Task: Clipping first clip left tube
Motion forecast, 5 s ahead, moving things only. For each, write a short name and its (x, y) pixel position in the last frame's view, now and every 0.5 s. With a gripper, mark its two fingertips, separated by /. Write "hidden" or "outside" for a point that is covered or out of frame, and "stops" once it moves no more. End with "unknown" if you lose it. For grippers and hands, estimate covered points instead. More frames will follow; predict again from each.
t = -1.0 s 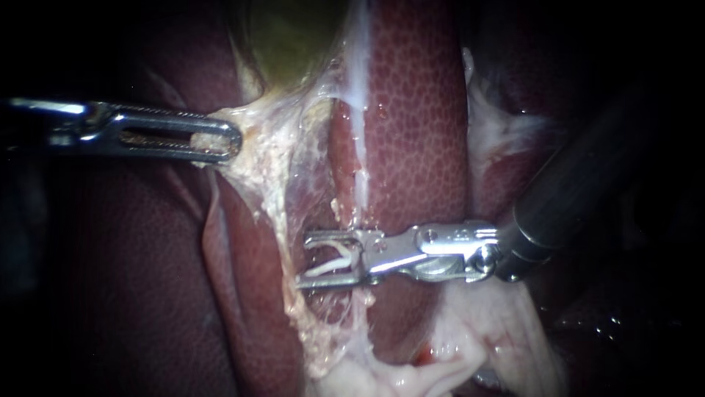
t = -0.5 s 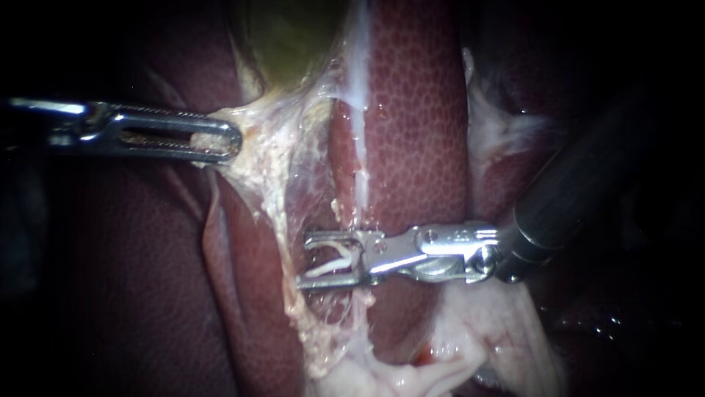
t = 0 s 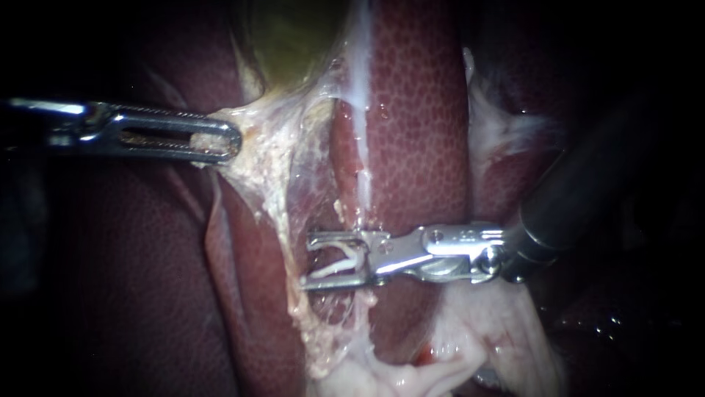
white surgical clip: (337, 259) (370, 267) (369, 271) (349, 285) (329, 298) (308, 311) (290, 312) (281, 308) (281, 307) (281, 310) (280, 313)
pale yellowish tissue tube: (291, 267) (295, 267) (294, 267) (289, 268) (284, 268) (279, 269) stops
right gripper: (310, 239)/(302, 285) (336, 244)/(335, 296) (333, 247)/(334, 302) (314, 261)/(315, 316) (294, 274)/(296, 330) (275, 288)/(277, 344) (253, 293)/(258, 345) (241, 289)/(250, 340) (240, 288)/(250, 339) (241, 293)/(251, 343) (241, 301)/(249, 339)

